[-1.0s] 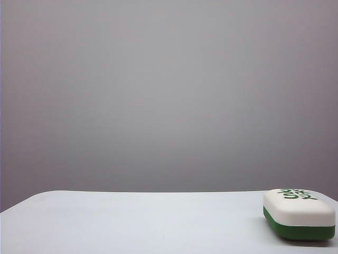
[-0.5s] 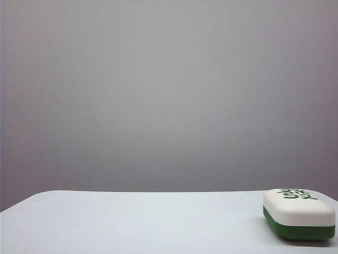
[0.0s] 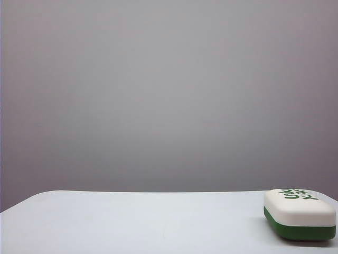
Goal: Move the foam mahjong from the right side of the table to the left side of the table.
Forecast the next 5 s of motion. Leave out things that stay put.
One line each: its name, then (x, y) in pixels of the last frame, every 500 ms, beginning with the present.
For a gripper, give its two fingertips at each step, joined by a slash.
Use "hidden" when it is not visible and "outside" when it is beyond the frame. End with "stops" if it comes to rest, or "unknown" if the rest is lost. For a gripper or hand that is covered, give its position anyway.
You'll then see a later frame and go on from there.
white and green foam mahjong tile: (299, 214) (299, 214) (299, 214) (298, 214) (288, 214) (271, 215) (243, 215) (193, 217) (152, 221) (118, 223) (79, 224)
robot's left gripper: outside outside (38, 18)/(38, 18) (42, 24)/(42, 24) (36, 35)/(36, 35) (23, 48)/(23, 48) (21, 42)/(21, 42) (10, 41)/(10, 41) outside outside outside
robot's right gripper: outside outside outside outside (317, 203)/(317, 203) (303, 217)/(303, 217) (273, 217)/(273, 217) (221, 212)/(221, 212) (183, 221)/(183, 221) (143, 225)/(143, 225) (113, 234)/(113, 234)

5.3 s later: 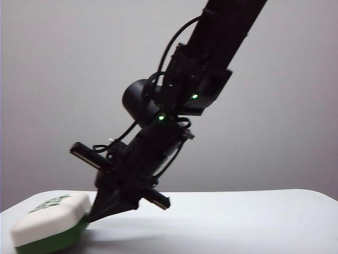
white and green foam mahjong tile: (52, 224) (33, 228) (36, 228) stops
robot's right gripper: (88, 221)/(88, 221) (62, 228)/(62, 228) (90, 220)/(90, 220) (130, 162)/(130, 162) (228, 83)/(228, 83) (305, 45)/(305, 45) outside outside outside outside outside

